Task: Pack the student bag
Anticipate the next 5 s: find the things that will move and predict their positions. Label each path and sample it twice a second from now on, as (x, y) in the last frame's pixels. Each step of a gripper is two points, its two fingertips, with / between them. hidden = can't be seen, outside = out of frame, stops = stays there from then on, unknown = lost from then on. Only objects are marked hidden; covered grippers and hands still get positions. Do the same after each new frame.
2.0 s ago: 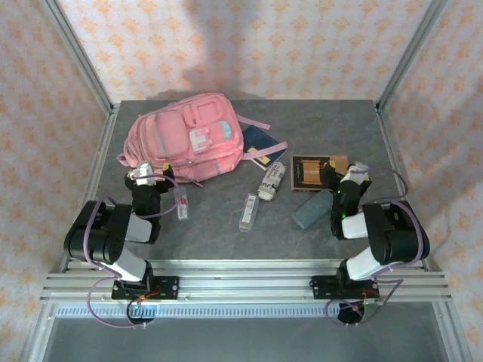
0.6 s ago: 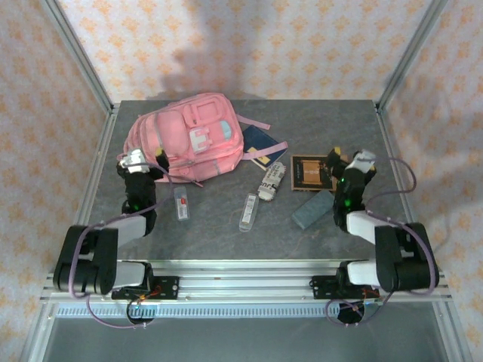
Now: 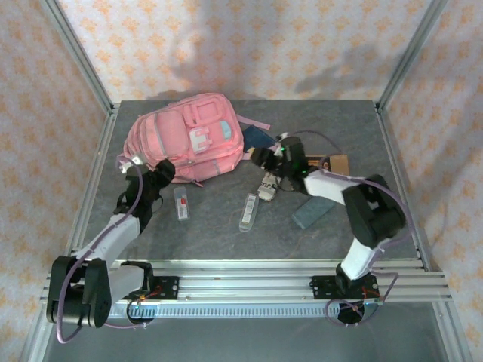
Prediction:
pink backpack: (183, 139) (183, 138) (190, 135) (224, 121) (234, 118) (234, 118) (234, 118) (234, 118) (232, 120) (227, 127) (229, 133)
dark blue book: (262, 146) (262, 146) (264, 146) (273, 148) (277, 146) (277, 146) (277, 146) (277, 146) (278, 145) (280, 144) (281, 142)
robot's left gripper: (157, 172)/(168, 162) (160, 193)/(171, 182) (173, 188)/(183, 180) (202, 175)/(215, 169) (217, 147)/(234, 146) (214, 150)/(228, 150) (216, 147)/(229, 147) (224, 151)/(224, 151) (213, 150)/(213, 150) (212, 163)/(212, 163) (234, 167)/(234, 167)
robot's right gripper: (253, 155)/(263, 160) (225, 161)/(233, 166) (235, 153)/(235, 153) (266, 129)/(266, 129) (266, 130)/(266, 131) (266, 131)/(266, 131) (265, 130)/(265, 130) (265, 130)/(265, 131) (266, 132)/(266, 132) (272, 135)/(273, 136) (285, 144)/(293, 157)

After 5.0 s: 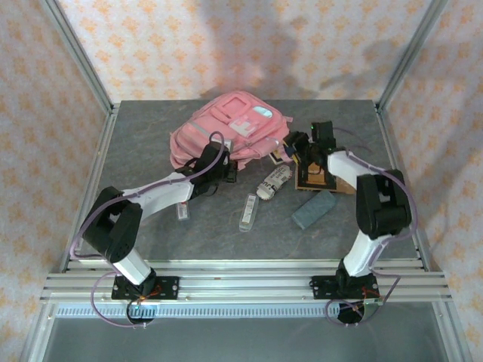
pink backpack: (229, 133) (228, 134) (226, 136) (220, 137) (215, 137) (217, 140) (214, 141) (212, 140) (208, 140) (203, 140) (202, 140)
robot's left gripper: (233, 166)/(233, 166) (241, 171)/(241, 171) (209, 178)/(209, 178) (195, 179)/(195, 179) (231, 175)/(231, 175) (243, 178)/(243, 178) (232, 182)/(232, 182) (198, 183)/(198, 183) (230, 180)/(230, 180) stops
robot's right gripper: (285, 142)/(293, 155) (243, 157)/(248, 164) (250, 160)/(250, 160) (236, 145)/(237, 145) (262, 129)/(268, 139) (252, 157)/(259, 167) (247, 163)/(247, 163) (252, 157)/(252, 157) (264, 126)/(270, 136) (249, 155)/(257, 164) (241, 166)/(241, 166)

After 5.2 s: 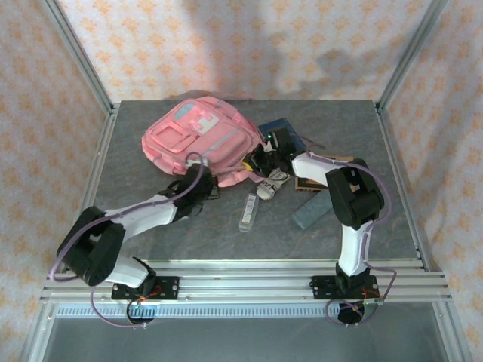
dark blue book: (281, 140) (281, 140) (281, 140) (281, 140) (281, 140) (280, 141) (278, 144) (275, 146) (273, 147) (272, 142) (275, 143)
robot's left gripper: (214, 183)/(214, 183) (183, 177)/(183, 177) (174, 166)/(174, 166) (162, 174)/(174, 168) (203, 180)/(215, 175) (231, 177)/(243, 173) (250, 168)/(262, 164) (258, 168)/(266, 166) stops
robot's right gripper: (243, 163)/(243, 163) (249, 158)/(249, 158) (237, 154)/(237, 154) (231, 156)/(239, 162) (278, 137)/(285, 142) (270, 153)/(273, 154) (272, 144)/(280, 150) (289, 142)/(296, 148) (284, 144)/(289, 148) (281, 136)/(285, 140) (275, 153)/(276, 154)

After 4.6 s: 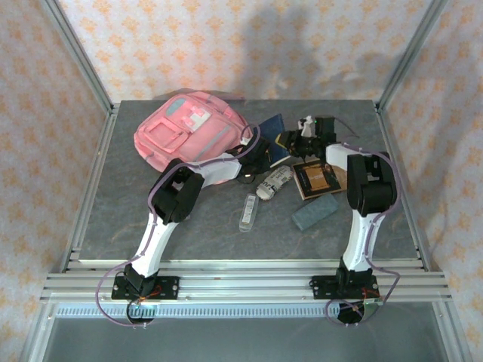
dark blue book: (272, 141) (275, 143) (275, 116) (255, 127) (234, 137) (230, 143) (254, 141) (277, 140) (285, 143) (283, 146) (279, 150)
robot's left gripper: (262, 166)/(262, 166) (256, 169)/(263, 168) (228, 142)/(243, 135) (216, 141)/(225, 137) (216, 139)/(216, 139) (211, 143)/(211, 143) (208, 141)/(215, 134) (205, 150)/(222, 148) (209, 146)/(229, 151) (210, 149)/(222, 154) (218, 151)/(218, 151)
robot's right gripper: (276, 141)/(280, 145) (276, 152)/(277, 153) (276, 131)/(277, 131) (241, 158)/(241, 158) (240, 156)/(242, 157) (235, 160)/(236, 162) (260, 150)/(260, 150) (287, 149)/(288, 150) (286, 157)/(287, 158) (285, 159)/(286, 160) (285, 161)/(286, 162)

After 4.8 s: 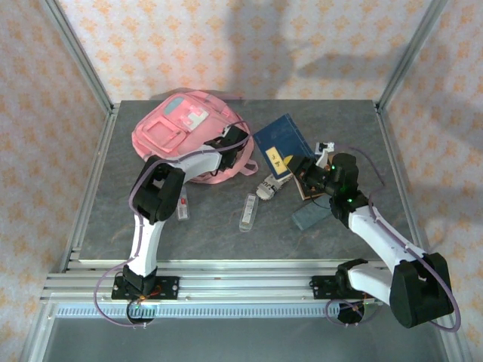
pink backpack: (193, 137) (200, 138) (204, 139) (206, 141) (208, 143) (205, 142) (198, 145) stops
dark blue book: (283, 148) (273, 152) (252, 151) (215, 141) (208, 142) hidden hidden hidden hidden hidden hidden
brown and black book: (325, 176) (325, 176) (325, 176) (325, 176) (325, 176) (325, 176) (325, 176) (325, 176) (324, 173) (317, 160) (297, 155)
robot's left gripper: (216, 152)/(219, 153) (217, 137)/(217, 137) (207, 113)/(207, 113) (206, 112)/(206, 112) (208, 116)/(208, 116) (209, 120)/(209, 120) (210, 126)/(210, 126) (213, 132)/(213, 132) (204, 136)/(220, 139) (214, 145)/(233, 146) (240, 135)/(257, 136)
robot's right gripper: (285, 160)/(286, 161) (284, 164)/(284, 165) (253, 160)/(254, 161) (211, 143)/(212, 144) (214, 150)/(219, 155) (216, 148)/(217, 148) (211, 147)/(214, 150) (261, 145)/(267, 150) (306, 169)/(313, 175) (303, 149)/(308, 154) (280, 150)/(286, 154)

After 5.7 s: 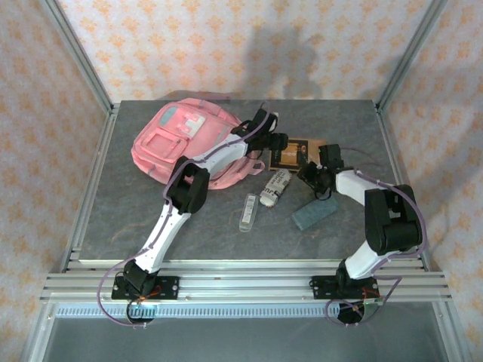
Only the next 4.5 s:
brown and black book: (297, 155) (294, 156) (292, 156) (290, 155) (290, 154) (290, 149) (287, 145) (271, 145) (254, 144) (244, 144)
robot's left gripper: (268, 140)/(283, 141) (274, 156)/(279, 157) (275, 170)/(281, 171) (262, 134)/(277, 135) (268, 146)/(278, 146) (271, 150)/(275, 150) (269, 148)/(276, 149) (248, 134)/(264, 132) (223, 149)/(235, 144) (230, 152)/(231, 150)
robot's right gripper: (301, 175)/(307, 181) (305, 173)/(310, 179) (304, 168)/(309, 174) (302, 166)/(308, 174) (302, 165)/(307, 173) (301, 159)/(304, 166) (293, 148)/(294, 150) (297, 129)/(298, 131) (267, 139)/(268, 140) (256, 150)/(256, 150)

